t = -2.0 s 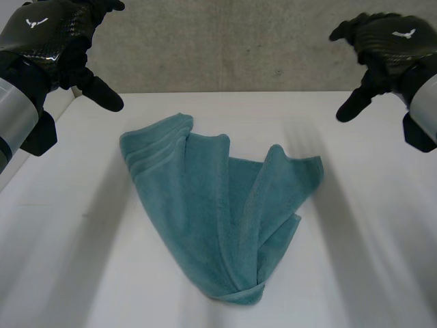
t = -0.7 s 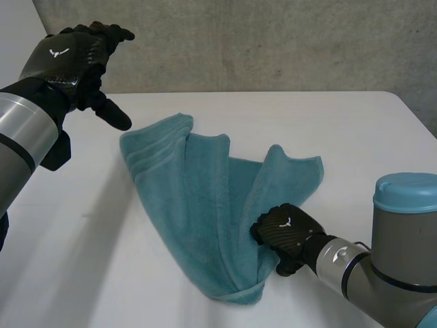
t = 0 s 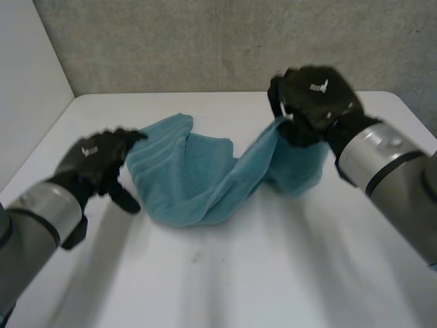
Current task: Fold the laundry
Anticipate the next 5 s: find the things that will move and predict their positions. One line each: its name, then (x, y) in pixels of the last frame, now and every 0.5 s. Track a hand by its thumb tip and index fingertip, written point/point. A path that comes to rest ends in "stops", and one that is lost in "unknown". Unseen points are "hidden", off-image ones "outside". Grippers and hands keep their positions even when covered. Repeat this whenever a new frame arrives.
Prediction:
teal towel: (222, 171) (263, 133) (283, 148) (293, 166) (265, 195) (244, 217) (250, 215) (254, 213) (242, 215) (242, 56) (238, 98)
left robot hand: (136, 208)/(145, 136) (168, 256)/(173, 195) (168, 203)/(172, 163) (167, 164)/(172, 137) (164, 175)/(172, 140) (164, 193)/(174, 150) (178, 235)/(183, 186) (168, 234)/(173, 208) (117, 202)/(123, 186) outside outside
right robot hand: (287, 133)/(277, 115) (290, 58)/(281, 37) (327, 52)/(313, 29) (354, 60)/(338, 35) (344, 121)/(334, 101) (337, 169)/(333, 154) (346, 168)/(343, 154) (348, 167)/(345, 153) (362, 193)/(343, 171) outside outside

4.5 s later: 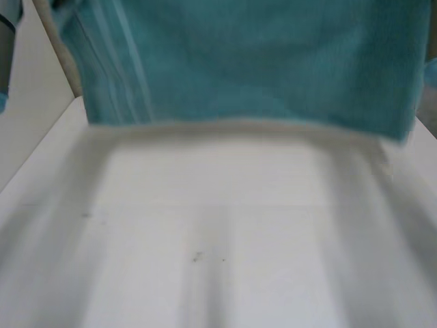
teal towel: (242, 56) (238, 98) (233, 139) (231, 164) (231, 163) (230, 162) (230, 165) (228, 156) (225, 144) (235, 149) (232, 57)
left robot hand: outside outside outside (135, 213)/(145, 157) (127, 199)/(128, 164) (105, 178)/(108, 159) (86, 171)/(87, 152) (77, 159)/(80, 138) (70, 147)/(75, 122) (69, 165)/(85, 139) outside
right robot hand: outside outside outside (345, 197)/(335, 171) (345, 198)/(335, 173) (353, 197)/(343, 170) (363, 216)/(352, 178) (387, 175)/(377, 145) (414, 120)/(406, 102) (433, 134)/(423, 118) outside

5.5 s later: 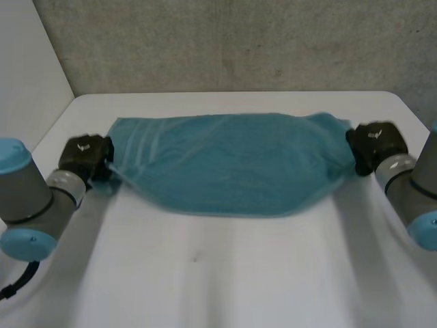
teal towel: (232, 162) (235, 161) (234, 160) (240, 167) (246, 173) (253, 180) stops
left robot hand: (106, 176)/(111, 160) (99, 189)/(102, 166) (68, 195)/(74, 174) (81, 187)/(91, 154) (95, 179)/(109, 135) (109, 172)/(126, 115) (115, 187)/(126, 127) (120, 199)/(125, 137) (119, 201)/(125, 139) stops
right robot hand: (362, 171)/(352, 146) (389, 188)/(381, 169) (401, 193)/(393, 175) (396, 181)/(390, 152) (391, 170)/(387, 128) (386, 159)/(384, 105) (393, 190)/(393, 155) (400, 214)/(401, 192) (409, 207)/(405, 181) (418, 200)/(409, 171) (407, 208)/(399, 184)

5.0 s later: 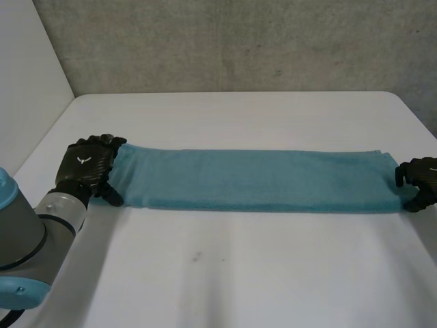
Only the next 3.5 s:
teal towel: (253, 180) (257, 178) (300, 186) (280, 185) (259, 185) (246, 185) (237, 186) (229, 187)
left robot hand: (119, 202)/(125, 141) (119, 203)/(124, 141) (117, 200)/(122, 139) (151, 198)/(161, 137) (186, 195)/(201, 136) (199, 199)/(213, 141) (198, 206)/(208, 150) (198, 214)/(202, 160)
right robot hand: (407, 208)/(399, 184) (421, 193)/(417, 179) (436, 130)/(432, 115) (387, 167)/(379, 136) (338, 204)/(326, 158) (303, 217)/(290, 165) (277, 212)/(267, 163) (251, 208)/(243, 161)

